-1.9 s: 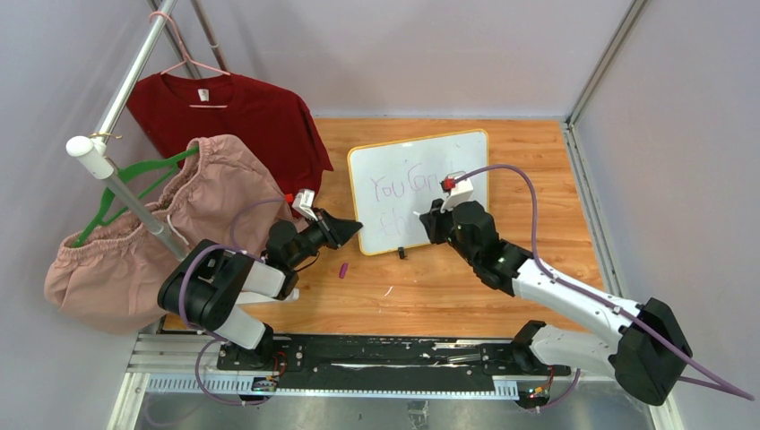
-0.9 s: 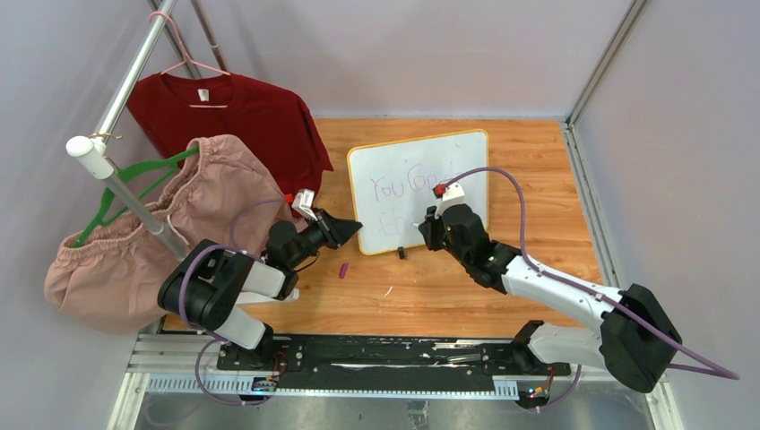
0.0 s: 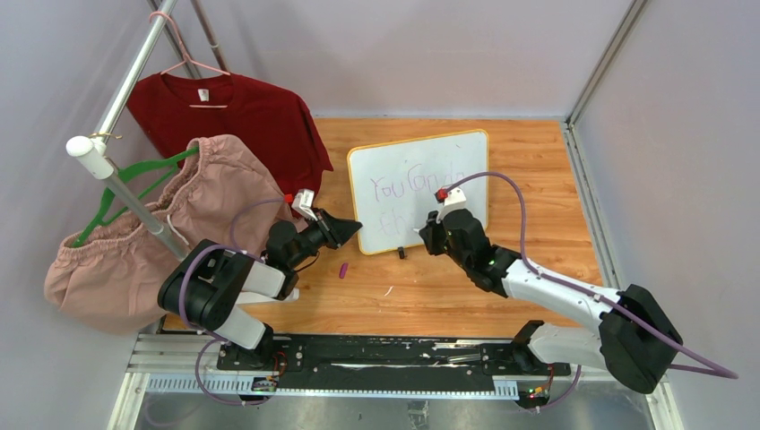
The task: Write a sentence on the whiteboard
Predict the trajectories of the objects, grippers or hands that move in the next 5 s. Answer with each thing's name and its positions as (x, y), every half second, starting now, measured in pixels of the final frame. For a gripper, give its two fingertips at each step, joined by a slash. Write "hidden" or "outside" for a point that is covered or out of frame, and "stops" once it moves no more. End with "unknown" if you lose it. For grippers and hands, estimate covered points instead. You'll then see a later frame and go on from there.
white marker pen: (427, 234) (432, 230) (439, 223) (439, 220) (438, 222) (436, 224) (435, 226) (440, 231) (437, 235) (430, 235) (426, 233)
robot's right gripper: (423, 230)/(425, 230) (428, 225)/(430, 225) (435, 217)/(437, 217) (435, 214)/(437, 214) (430, 211)/(432, 211) (427, 215)/(429, 214) (430, 221)/(432, 220) (436, 227)/(438, 227) (434, 232)/(436, 232) (424, 233)/(426, 233) (418, 230)/(420, 230)

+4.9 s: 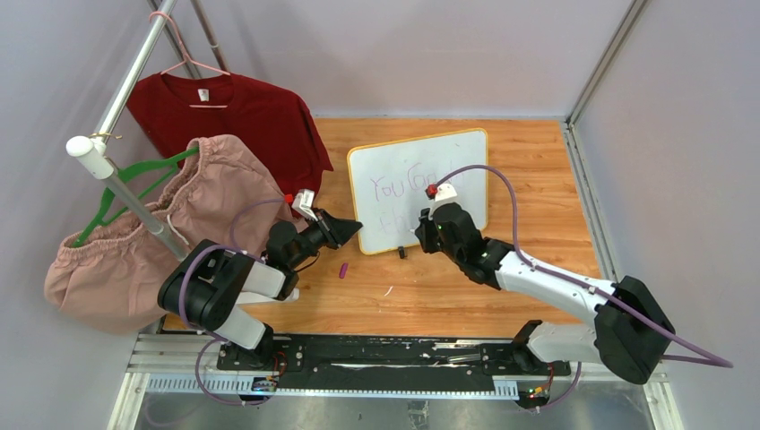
white marker pen: (424, 233) (437, 234) (451, 235) (455, 234) (447, 231) stops
robot's right gripper: (418, 230)/(420, 230) (442, 226)/(444, 226) (460, 233)/(462, 232) (453, 228)/(455, 228) (444, 226)/(446, 225) stops

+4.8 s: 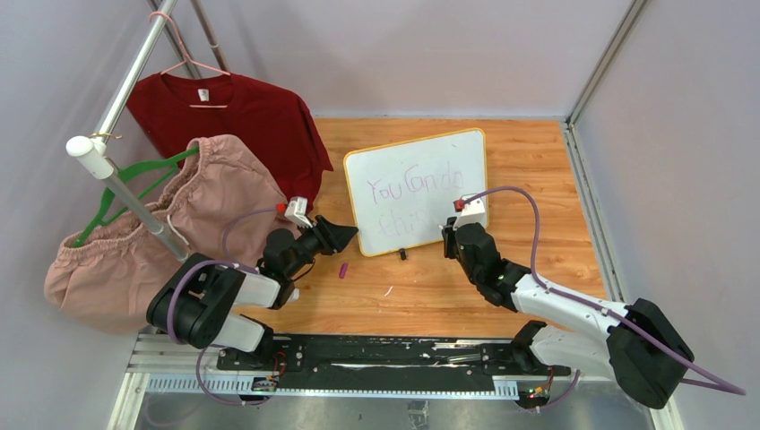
white marker pen: (449, 235) (450, 235) (452, 233) (457, 232) (459, 241) (459, 250) (458, 253) (477, 240) stops
robot's left gripper: (347, 227)/(356, 227) (347, 227)/(356, 227) (346, 226)/(356, 226) (345, 226)/(354, 226) (335, 231)/(347, 229) (322, 260)/(338, 256) (327, 264)/(345, 265) (329, 268)/(346, 272) (333, 269)/(348, 272) (337, 269)/(344, 270) (343, 279)/(347, 280)
robot's right gripper: (446, 229)/(448, 229) (446, 229)/(447, 229) (448, 227)/(450, 227) (456, 227)/(458, 226) (458, 239)/(460, 238) (457, 250)/(459, 249) (457, 249)/(459, 248) (477, 238)/(479, 237) stops

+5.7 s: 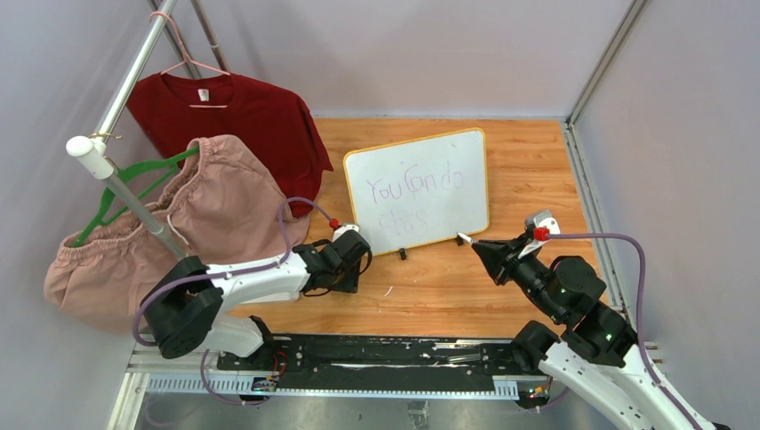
white marker pen: (476, 242) (476, 242) (475, 242) (475, 242) (475, 242) (474, 241) (474, 241) (474, 241) (474, 241) (472, 240) (459, 223)
magenta marker cap: hidden hidden (349, 285) (349, 286) (349, 286) (349, 286) (349, 286) (349, 286) (340, 291) hidden (362, 198)
robot's left gripper: (340, 283)/(354, 285) (342, 281)/(354, 284) (344, 279)/(356, 282) (346, 278)/(355, 280) (349, 277)/(355, 278) (347, 276)/(356, 279) (345, 277)/(355, 280) (348, 279)/(354, 281) (341, 285)/(345, 287) (344, 262)/(348, 262) (360, 187)/(363, 187)
robot's right gripper: (476, 241)/(478, 240) (476, 241)/(477, 240) (474, 241)/(476, 240) (474, 241)/(476, 240) (474, 241)/(476, 240) (473, 241)/(475, 240) (473, 240)/(475, 239) (473, 239)/(475, 238) (473, 239)/(475, 238) (470, 238)/(472, 237) (457, 221)/(459, 220)

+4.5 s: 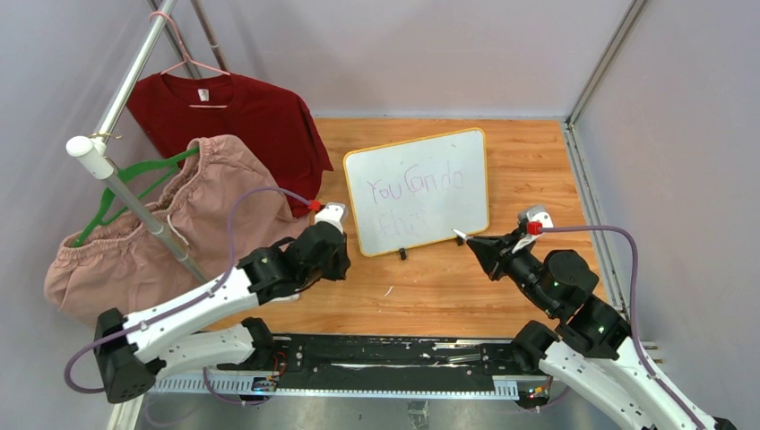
white marker pen: (471, 240) (458, 222) (430, 180) (403, 189) (378, 188) (370, 189) (366, 190) (365, 189) (364, 187) (362, 186) (359, 181)
magenta marker cap: hidden (362, 198) (341, 161) (321, 145) (321, 144) (321, 146) (322, 149) (323, 151) stops
robot's left gripper: (345, 261)/(349, 261) (360, 185)/(363, 185) (333, 146)/(335, 146) (312, 133)/(313, 133) (313, 131)/(313, 131) (312, 133)/(311, 133) (313, 136)/(313, 136) (315, 137)/(315, 137) (317, 138)/(316, 138) (318, 139)/(318, 139) (324, 141)/(323, 141)
robot's right gripper: (470, 238)/(472, 237) (457, 220)/(459, 219) (430, 180)/(432, 178) (402, 190)/(404, 187) (371, 194)/(373, 191) (363, 195)/(365, 192) (363, 189)/(366, 187) (363, 189)/(365, 187) (363, 187)/(365, 184) (360, 188)/(363, 185) (356, 184)/(358, 181)

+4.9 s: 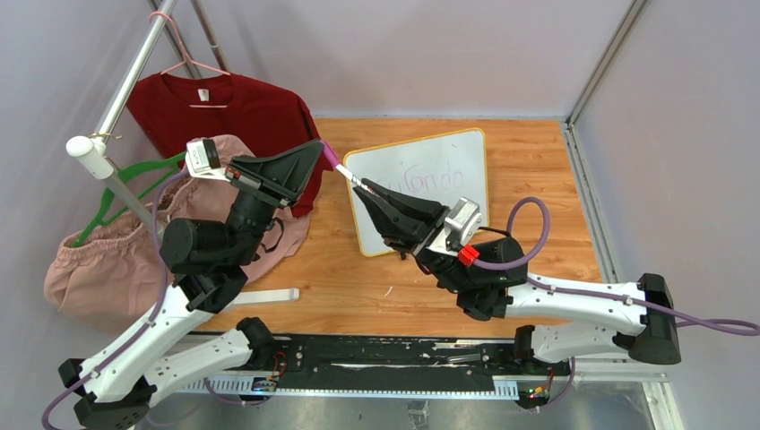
white marker pen: (360, 182) (353, 179) (346, 181) stops
robot's right gripper: (357, 185)/(359, 182) (349, 180)/(351, 177) (342, 179)/(344, 177) (338, 176)/(341, 174) (337, 173)/(340, 171) (338, 171)/(341, 168) (337, 172)/(340, 170) (334, 177)/(337, 174) (336, 184)/(338, 182) stops

